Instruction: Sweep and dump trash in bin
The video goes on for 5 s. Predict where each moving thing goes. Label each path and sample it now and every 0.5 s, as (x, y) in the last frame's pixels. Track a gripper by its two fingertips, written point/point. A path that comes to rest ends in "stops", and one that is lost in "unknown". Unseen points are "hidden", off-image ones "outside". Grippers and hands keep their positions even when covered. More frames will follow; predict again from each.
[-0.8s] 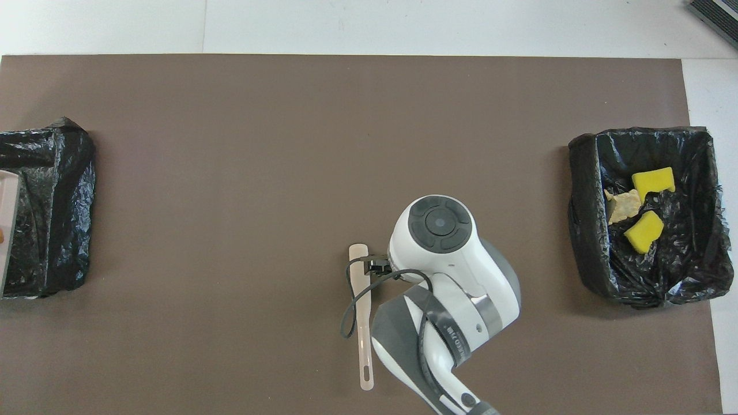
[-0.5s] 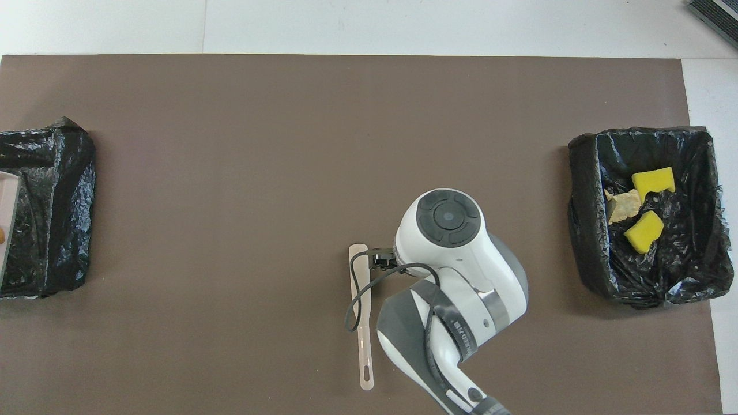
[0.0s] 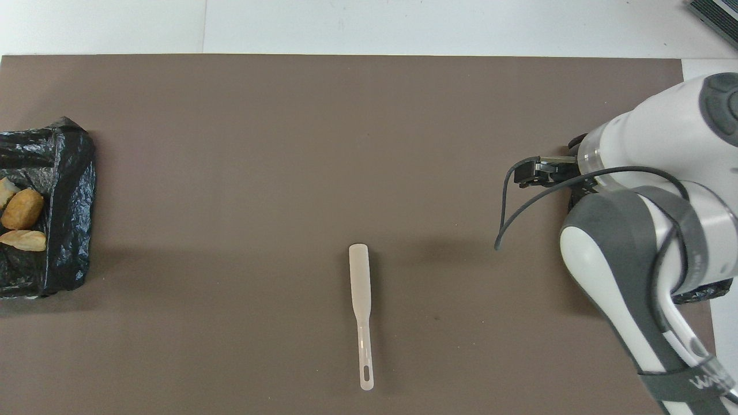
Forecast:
beige dustpan: hidden hidden (2, 193) (82, 177) (193, 151) (277, 139) (323, 135) (351, 149) (357, 154) stops
robot's left gripper: outside outside outside (12, 218)/(2, 202) (146, 215)/(131, 206) (272, 206)/(257, 203) (336, 197)/(321, 197) (363, 207)/(349, 207) (371, 211)/(353, 213) (344, 179)/(299, 187) (249, 150)/(201, 153)
robot's right gripper: (578, 186)/(525, 180) (691, 184)/(626, 179) (733, 190)/(666, 182) (728, 189)/(661, 182) (728, 189)/(661, 182) (728, 189)/(661, 182) (728, 189)/(661, 182) (724, 189)/(657, 183) (721, 189)/(655, 183) (717, 188)/(651, 183) (719, 210)/(652, 204)

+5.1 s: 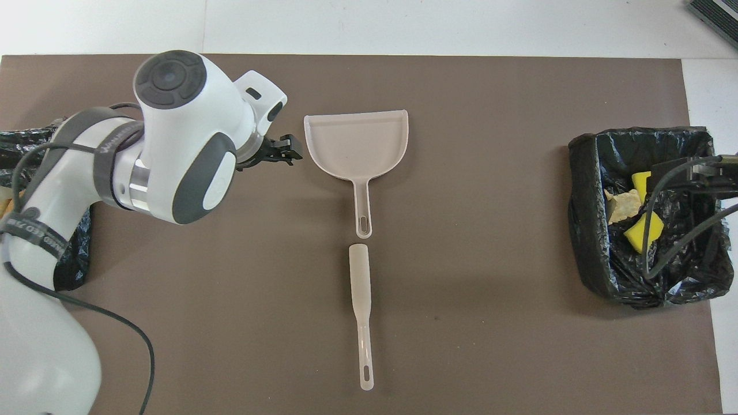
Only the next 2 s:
robot's left gripper: (238, 148)/(190, 150) (141, 160)/(87, 152) (92, 188)/(30, 179) (84, 197)/(19, 190) (73, 200)/(6, 193)

